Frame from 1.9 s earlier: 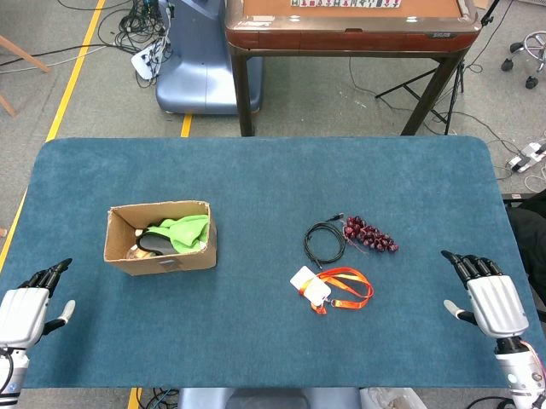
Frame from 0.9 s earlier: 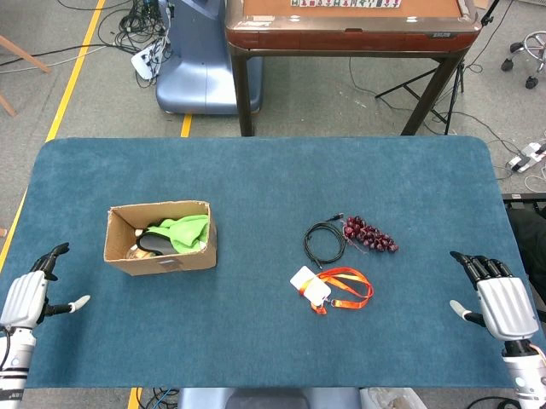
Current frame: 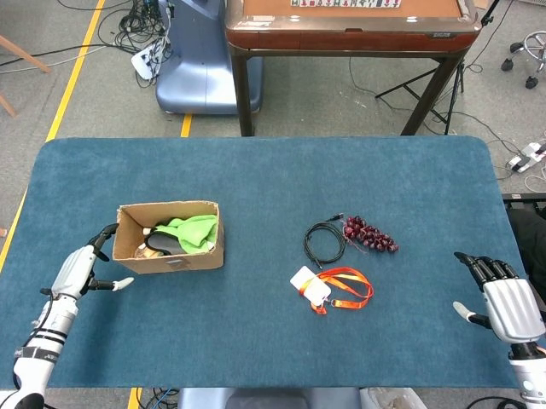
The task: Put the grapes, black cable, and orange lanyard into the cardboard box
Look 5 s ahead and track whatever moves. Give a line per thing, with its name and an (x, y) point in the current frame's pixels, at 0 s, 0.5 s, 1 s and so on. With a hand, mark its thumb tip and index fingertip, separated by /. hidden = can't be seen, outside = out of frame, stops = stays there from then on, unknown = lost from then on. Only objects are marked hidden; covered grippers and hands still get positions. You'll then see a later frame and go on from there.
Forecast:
cardboard box: (169, 237) (202, 237) (242, 240) (273, 241) (279, 241) stops
coiled black cable: (324, 242) (324, 242) (324, 242) (335, 241) (340, 241) stops
left robot hand: (133, 279)/(118, 225) (162, 281)/(153, 224) (195, 287)/(194, 229) (220, 292)/(224, 233) (207, 291)/(210, 232) (139, 299)/(137, 243) (111, 317)/(109, 265) (94, 327)/(91, 277) (89, 327)/(85, 277) stops
right robot hand: (454, 302)/(455, 253) (456, 303)/(458, 253) (463, 305)/(466, 255) (468, 305)/(473, 257) (468, 306)/(473, 257) (465, 303)/(468, 256) (459, 294)/(462, 248) (448, 271)/(453, 225) (425, 241)/(430, 196) (391, 240)/(392, 199) (369, 243)/(367, 204)

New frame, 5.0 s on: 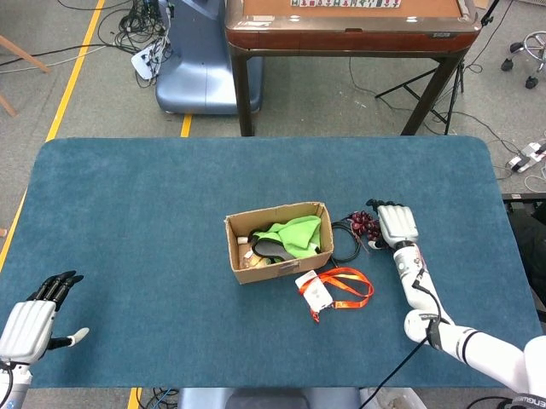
bunch of dark red grapes: (373, 231) (372, 230) (375, 231) (377, 220) (363, 210) (313, 202) (273, 219) (259, 233) stops
left robot hand: (88, 329)/(83, 277) (86, 330)/(80, 276) (85, 330)/(79, 276) (86, 330)/(81, 276) (87, 331)/(81, 277) (84, 332)/(79, 278) (82, 333)/(77, 279) (81, 333)/(77, 279) (84, 332)/(80, 279) (83, 332)/(80, 291) (79, 333)/(77, 293)
right robot hand: (369, 243)/(367, 204) (361, 243)/(357, 210) (365, 236)/(363, 216) (369, 227)/(366, 202) (354, 218)/(350, 190) (311, 219)/(298, 188) (280, 233)/(257, 189) (299, 231)/(272, 179) (373, 228)/(357, 187) (385, 242)/(371, 215) (372, 245)/(361, 229)

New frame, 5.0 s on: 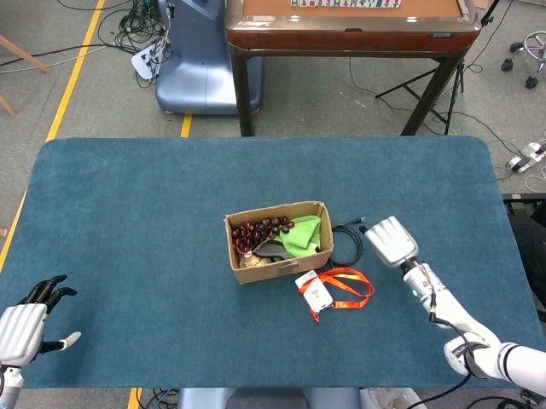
coiled black cable: (342, 244) (342, 244) (342, 244) (343, 244) (347, 239) (350, 229) (344, 230) (332, 231) (308, 235) (294, 239) (294, 239)
left robot hand: (79, 333)/(77, 293) (76, 335)/(72, 300) (70, 336)/(65, 301) (68, 336)/(63, 301) (69, 336)/(64, 300) stops
right robot hand: (372, 245)/(361, 229) (363, 250)/(357, 242) (353, 256)/(345, 243) (353, 256)/(345, 245) (354, 250)/(346, 241) (358, 240)/(350, 228) (353, 241)/(345, 228) (341, 242)/(332, 229) (319, 244)/(305, 226) (313, 252)/(291, 226) (332, 280)/(313, 255)

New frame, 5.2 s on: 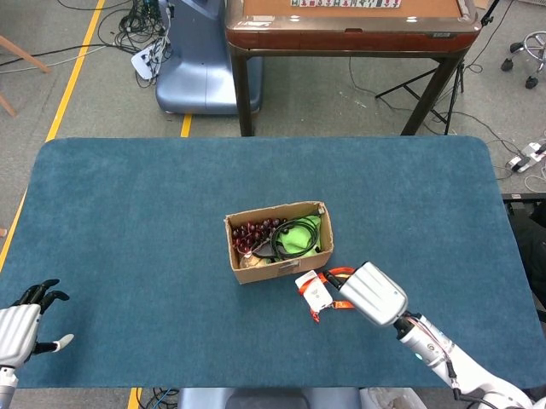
orange lanyard with white badge: (334, 291) (334, 291) (334, 291) (334, 291) (334, 291) (334, 291) (334, 291) (334, 291) (331, 296) (317, 303) (290, 309)
left robot hand: (73, 335)/(68, 299) (70, 337)/(66, 301) (67, 338)/(63, 303) (64, 339)/(60, 304) (61, 341)/(56, 306) stops
right robot hand: (340, 294)/(325, 273) (331, 305)/(321, 291) (323, 309)/(315, 297) (318, 310)/(308, 299) (315, 309)/(304, 299) (313, 308)/(302, 298) (312, 306)/(303, 298) (311, 307)/(303, 300) (306, 315)/(298, 308) (291, 323)/(282, 315) (266, 323)/(256, 313)

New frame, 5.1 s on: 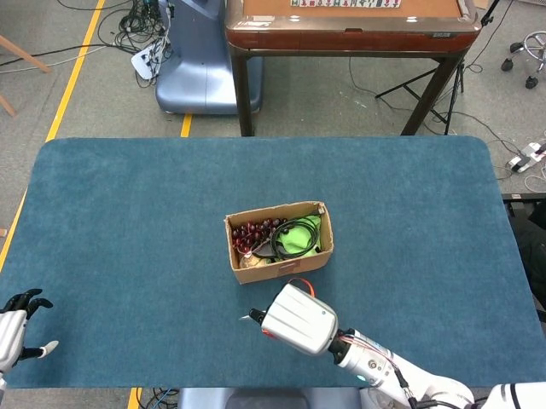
orange lanyard with white badge: (284, 310) (276, 303) (285, 267) (287, 260) (285, 264) stops
right robot hand: (261, 323)/(251, 313) (258, 289)/(247, 278) (284, 234)/(275, 219) (300, 221)/(289, 199) (310, 234)/(289, 199) (310, 256)/(280, 222) (296, 294)/(271, 275) (285, 298)/(264, 286) (279, 289)/(259, 291) (275, 283)/(253, 293) (271, 278)/(250, 291)

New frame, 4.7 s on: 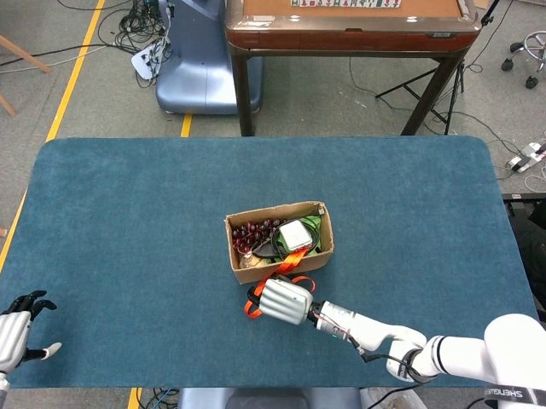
orange lanyard with white badge: (284, 265) (284, 265) (284, 263) (284, 265) (284, 265) (284, 265) (284, 265) (283, 266) (276, 269) (263, 270) (261, 261)
right robot hand: (273, 280)/(251, 294) (270, 276)/(250, 290) (269, 273)/(253, 287) (267, 273)/(254, 291) (262, 278)/(252, 295) (258, 279)/(250, 296) (259, 278)/(251, 292) (257, 280)/(248, 294) (251, 280)/(236, 297) (245, 263)/(224, 283) (250, 241)/(234, 245)

